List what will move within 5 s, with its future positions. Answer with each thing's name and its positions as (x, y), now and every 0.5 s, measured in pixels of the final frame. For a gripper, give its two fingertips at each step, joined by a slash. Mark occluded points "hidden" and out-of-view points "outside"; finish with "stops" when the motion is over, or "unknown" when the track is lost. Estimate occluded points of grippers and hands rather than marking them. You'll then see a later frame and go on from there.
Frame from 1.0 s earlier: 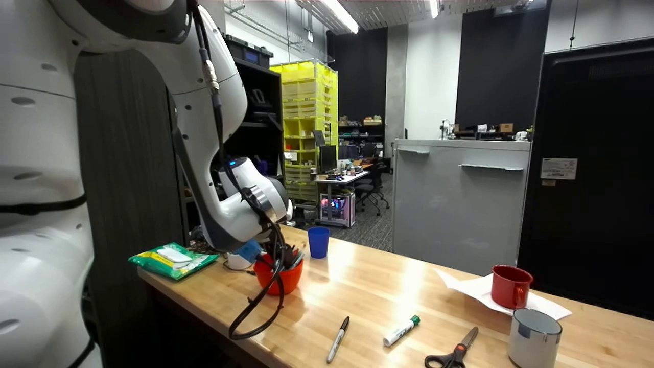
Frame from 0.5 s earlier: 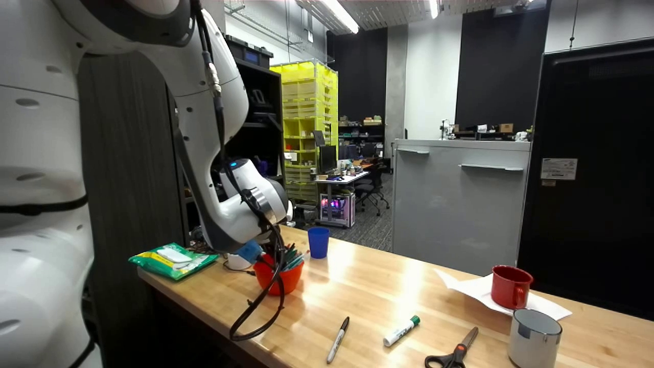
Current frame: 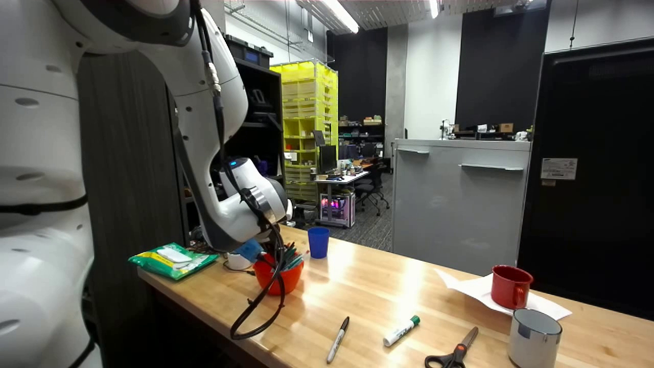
red-capped marker: (288, 266) (285, 262) (288, 249) (297, 233) (313, 220) (329, 220) (332, 229) (340, 243) (345, 266) (333, 286) (322, 295)
gripper: (284, 264)/(281, 262) (287, 252)/(284, 250) (294, 231)/(291, 230) (303, 215)/(300, 215) (328, 210)/(324, 209) (336, 215)/(333, 215) (334, 223)/(331, 223) (352, 238)/(348, 238) (359, 260)/(355, 260) (344, 284)/(340, 283) (332, 293)/(328, 292)

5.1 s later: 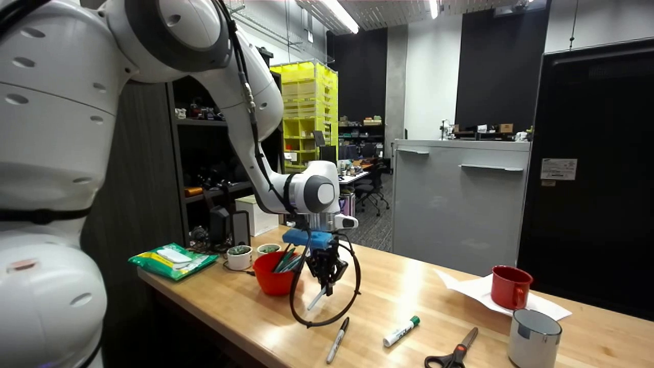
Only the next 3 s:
gripper: (330, 295)/(326, 293) (329, 297)/(322, 295) (339, 290)/(318, 284) (351, 252)/(327, 248) (350, 227)/(325, 222) (347, 220)/(322, 215) (332, 228)/(306, 220)

